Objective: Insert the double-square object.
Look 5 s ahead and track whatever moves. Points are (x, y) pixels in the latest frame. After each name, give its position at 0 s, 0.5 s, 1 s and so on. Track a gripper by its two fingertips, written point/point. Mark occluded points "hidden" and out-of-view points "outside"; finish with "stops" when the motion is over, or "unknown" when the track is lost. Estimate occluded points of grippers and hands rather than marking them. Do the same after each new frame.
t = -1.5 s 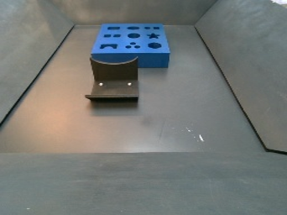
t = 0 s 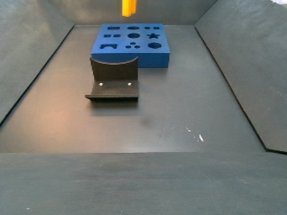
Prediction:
yellow double-square peg: (129, 5) (123, 6) (117, 6) (111, 7) (106, 9) (105, 9) (105, 10) (107, 13) (111, 14) (112, 19) (113, 25)
robot gripper: outside outside outside outside outside outside outside outside outside (111, 9)/(112, 5) (113, 17)/(113, 13)

